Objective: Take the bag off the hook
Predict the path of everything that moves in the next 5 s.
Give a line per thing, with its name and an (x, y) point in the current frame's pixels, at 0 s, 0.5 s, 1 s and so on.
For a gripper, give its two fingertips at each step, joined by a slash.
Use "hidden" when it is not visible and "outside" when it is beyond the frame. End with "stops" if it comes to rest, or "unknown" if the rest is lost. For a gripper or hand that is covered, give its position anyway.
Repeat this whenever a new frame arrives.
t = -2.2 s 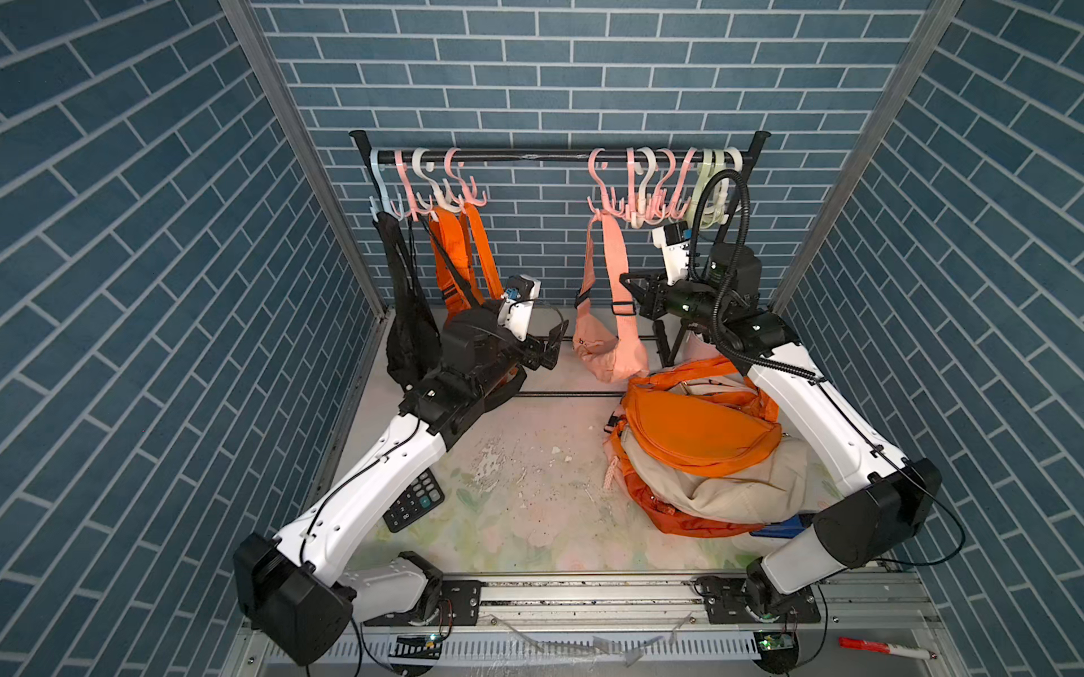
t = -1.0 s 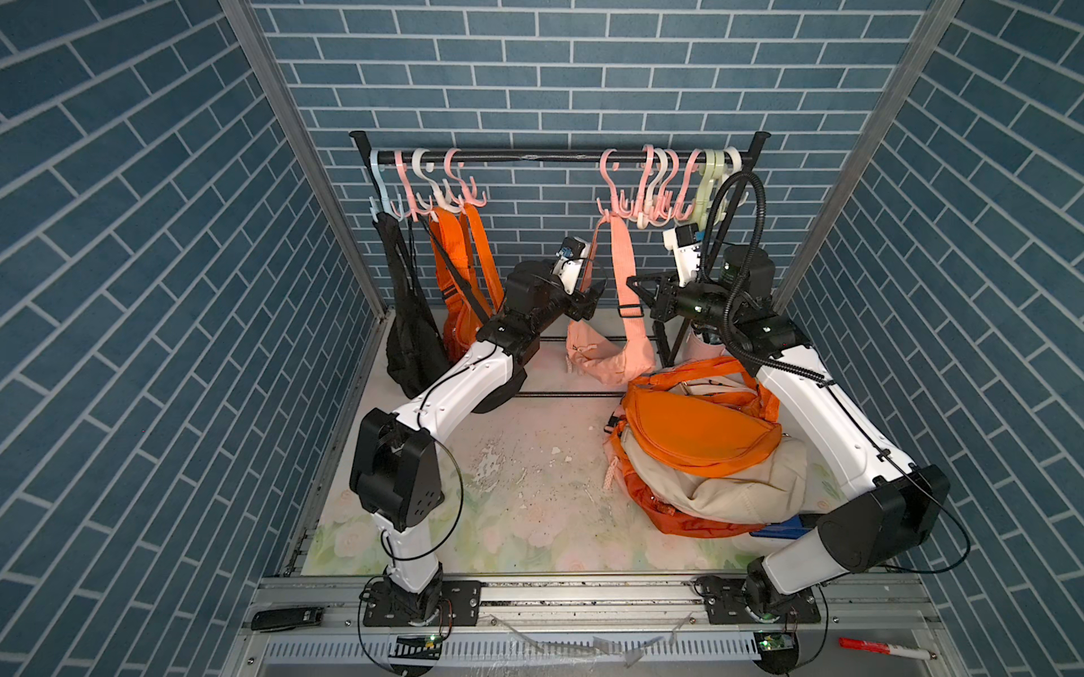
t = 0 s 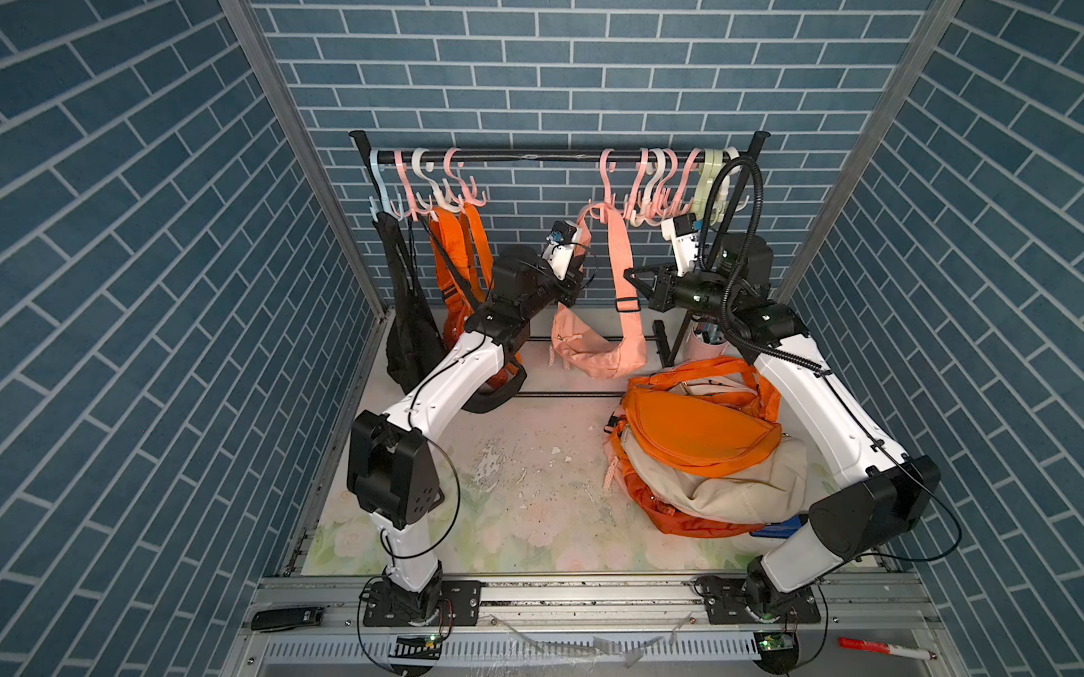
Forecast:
pink waist bag: (603, 311) (595, 302) (586, 322) (573, 356) (562, 399) (543, 449) (526, 486) (529, 488) (540, 478) (544, 464) (546, 450)
robot's left gripper: (582, 255)/(583, 256) (568, 243)/(569, 244) (549, 252)/(550, 253) (532, 285)/(534, 286) (511, 334)/(512, 335) (482, 393)/(483, 394) (460, 434)/(462, 435) (470, 439)/(472, 439) (488, 407)/(489, 408) (511, 390)/(512, 390) (526, 379)/(527, 379)
robot's right gripper: (626, 273)/(627, 273) (626, 260)/(627, 259) (621, 281)/(621, 281) (608, 321)/(609, 321) (602, 355)/(602, 355) (588, 403)/(588, 402) (569, 446)/(569, 446) (567, 446)/(568, 445) (601, 422)/(601, 421) (612, 408)/(612, 408) (614, 388)/(615, 388)

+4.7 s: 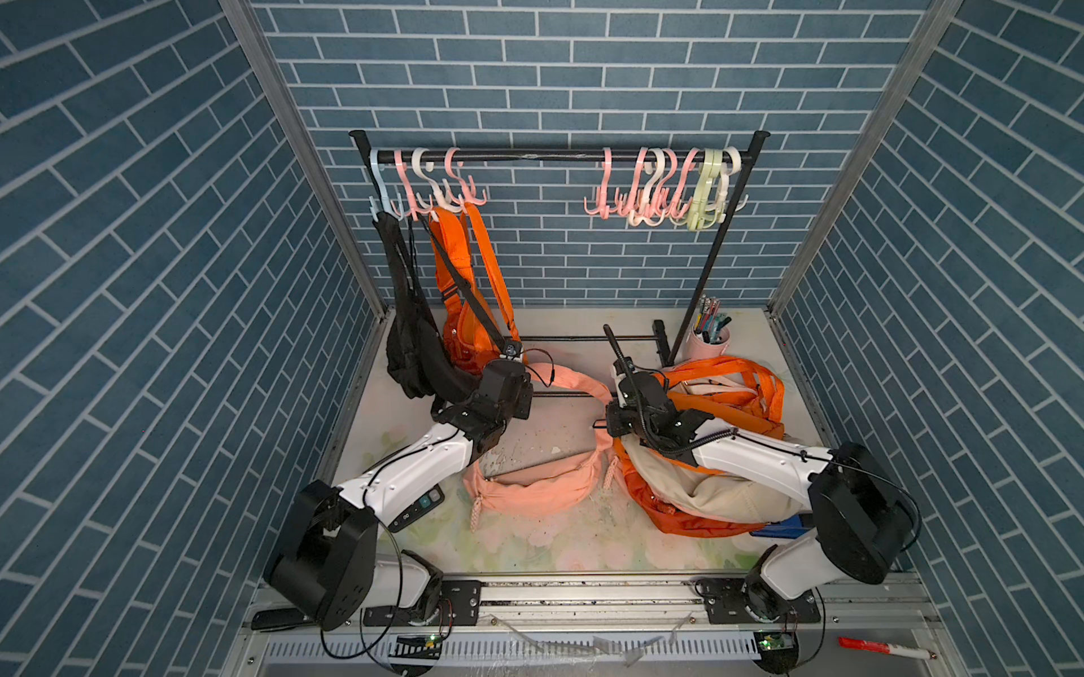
robot's left gripper: (515, 383)/(516, 383) (531, 378)/(532, 378) (540, 365)/(549, 367) (540, 359)/(561, 366) (533, 326)/(569, 335) (509, 309)/(558, 320) (477, 303)/(532, 320) (452, 343)/(508, 362) (447, 357)/(502, 377) (457, 359)/(509, 380) (456, 360)/(509, 381)
robot's right gripper: (611, 405)/(612, 405) (617, 390)/(618, 390) (619, 389)/(620, 389) (614, 386)/(633, 385) (614, 375)/(638, 373) (611, 359)/(636, 354) (591, 340)/(622, 329) (562, 322)/(591, 310) (532, 305)/(556, 293) (510, 301)/(531, 290) (496, 307)/(516, 295)

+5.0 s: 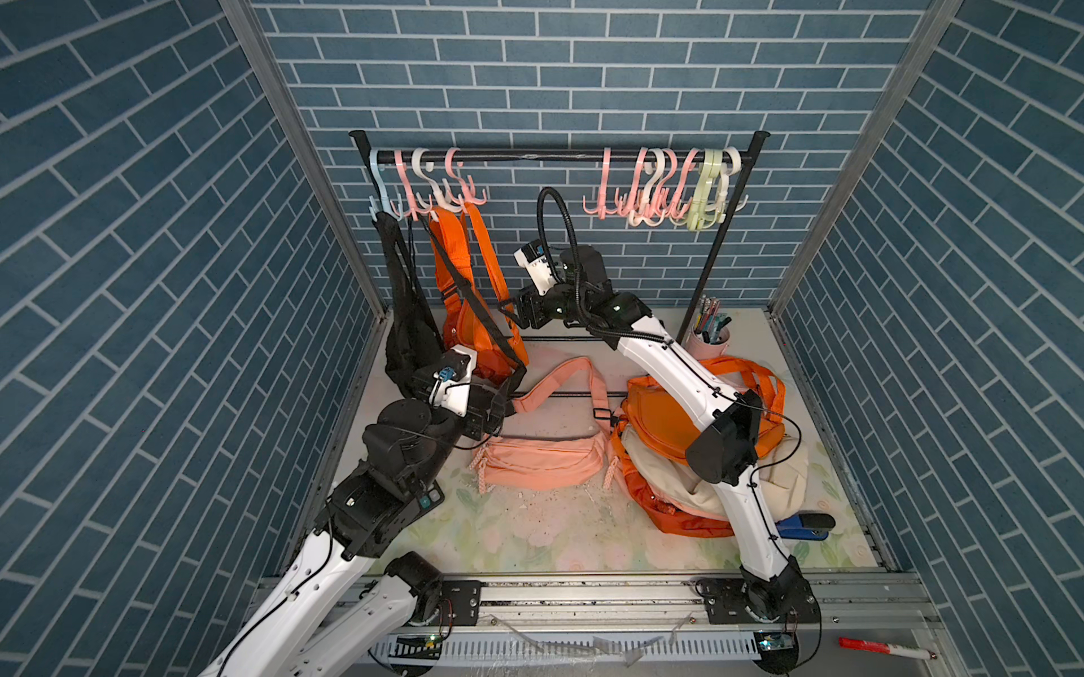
orange crescent bag: (488, 308) (489, 308) (493, 308) (505, 308) (530, 310) (559, 314) (578, 317) (588, 320) stops
pink plastic hook: (462, 181) (462, 181) (462, 181) (475, 183) (499, 183) (534, 184) (556, 184) (576, 184) stops
robot's left gripper: (456, 360)/(509, 381) (454, 360)/(508, 381) (454, 360)/(508, 381) (454, 361)/(507, 382) (459, 360)/(511, 382) (472, 339)/(523, 360) (506, 306)/(552, 329) (531, 282)/(573, 305) (543, 255)/(576, 274) (568, 252)/(569, 252) (570, 252)/(572, 254)
robot's right gripper: (496, 307)/(516, 295) (491, 297)/(503, 290) (499, 289)/(499, 288) (514, 293)/(515, 293) (548, 294)/(548, 294) (578, 297)/(578, 297) (604, 299)/(604, 299) stops

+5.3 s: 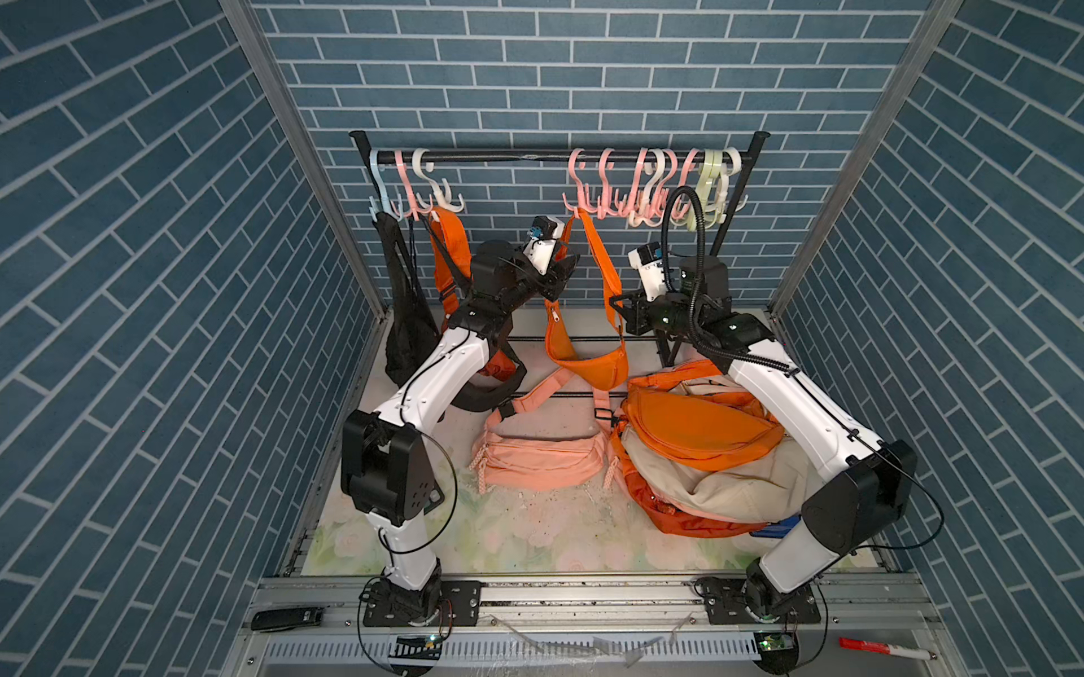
orange crescent bag: (588, 320) (588, 315) (589, 318) (589, 318) (588, 303) (586, 292) (579, 305) (567, 334) (550, 375) (534, 421) (529, 454)
robot's left gripper: (560, 244)/(577, 255) (557, 240)/(575, 251) (550, 260)/(569, 272) (569, 242)/(575, 245) (572, 240)/(573, 240) (558, 228)/(559, 228) (532, 242)/(534, 243) (508, 273)/(509, 274) (480, 311)/(482, 312) (456, 363)/(458, 365) (444, 410)/(446, 412)
robot's right gripper: (611, 300)/(612, 300) (611, 301)/(612, 301) (612, 301)/(612, 301) (612, 303)/(612, 303) (614, 288)/(614, 287) (613, 274)/(614, 274) (620, 283)/(620, 283) (626, 303)/(626, 302) (618, 334)/(619, 334) (606, 370)/(606, 370) (597, 409)/(597, 409)

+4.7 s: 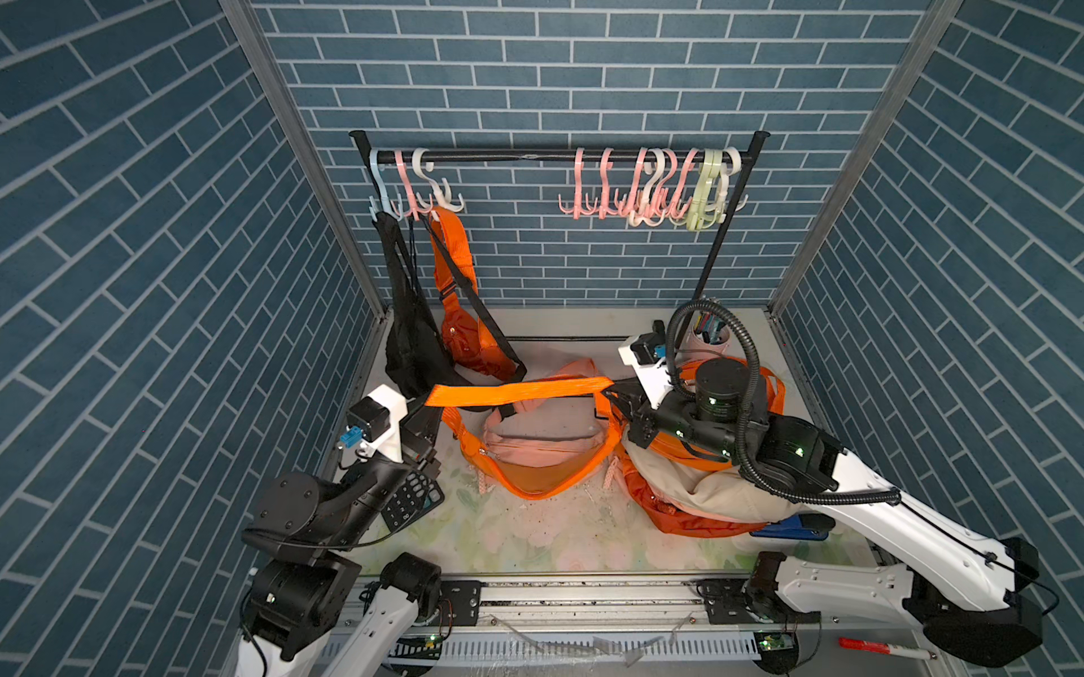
orange crescent bag: (528, 438) (530, 465) (540, 462) (549, 455) (552, 454) (550, 454) (550, 459) stops
robot's left gripper: (449, 383)/(451, 385) (453, 418)/(455, 419) (480, 401)/(481, 402) (495, 384)/(497, 384) (511, 370)/(512, 370) (537, 369)/(538, 369) (549, 380)/(551, 380) (541, 379)/(559, 384) (534, 361)/(561, 368) (504, 341)/(548, 351) (472, 349)/(522, 367)
robot's right gripper: (602, 386)/(603, 385) (599, 419)/(599, 419) (618, 401)/(618, 401) (627, 387)/(627, 387) (627, 390)/(628, 390) (621, 395)/(622, 395) (616, 403)/(617, 403) (613, 400)/(628, 399) (607, 393)/(636, 391) (611, 375)/(641, 369) (605, 363)/(635, 354)

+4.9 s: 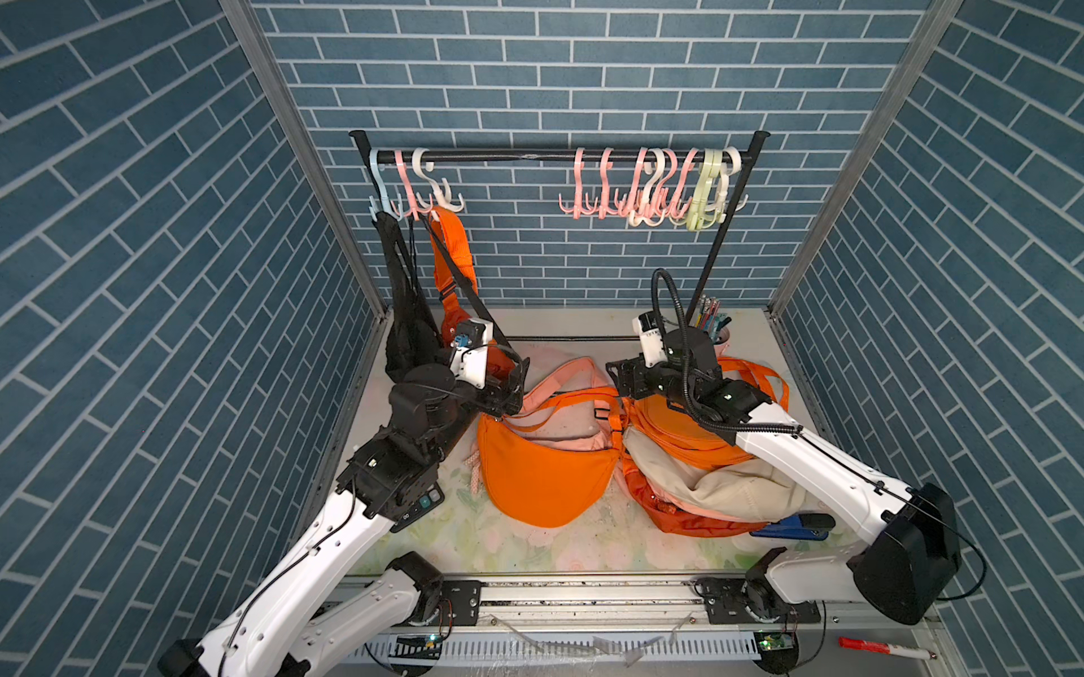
dark orange waist bag: (468, 305) (468, 305) (468, 305) (468, 305) (468, 305) (468, 305) (468, 305) (468, 305) (468, 298) (479, 301) (506, 304)
white plastic hook: (435, 183) (435, 183) (435, 183) (435, 183) (435, 183) (435, 183) (435, 183) (435, 183) (434, 181) (444, 183) (461, 184)
robot's left gripper: (479, 345)/(528, 361) (453, 380)/(504, 398) (442, 380)/(495, 398) stops
robot's right gripper: (607, 367)/(637, 357) (583, 349)/(612, 338) (548, 333)/(575, 317) (518, 308)/(536, 295) (501, 321)/(520, 308) (497, 331)/(516, 318) (487, 343)/(505, 329) (474, 343)/(491, 329) (476, 326)/(483, 322) (496, 325)/(496, 325) (529, 317)/(529, 317)

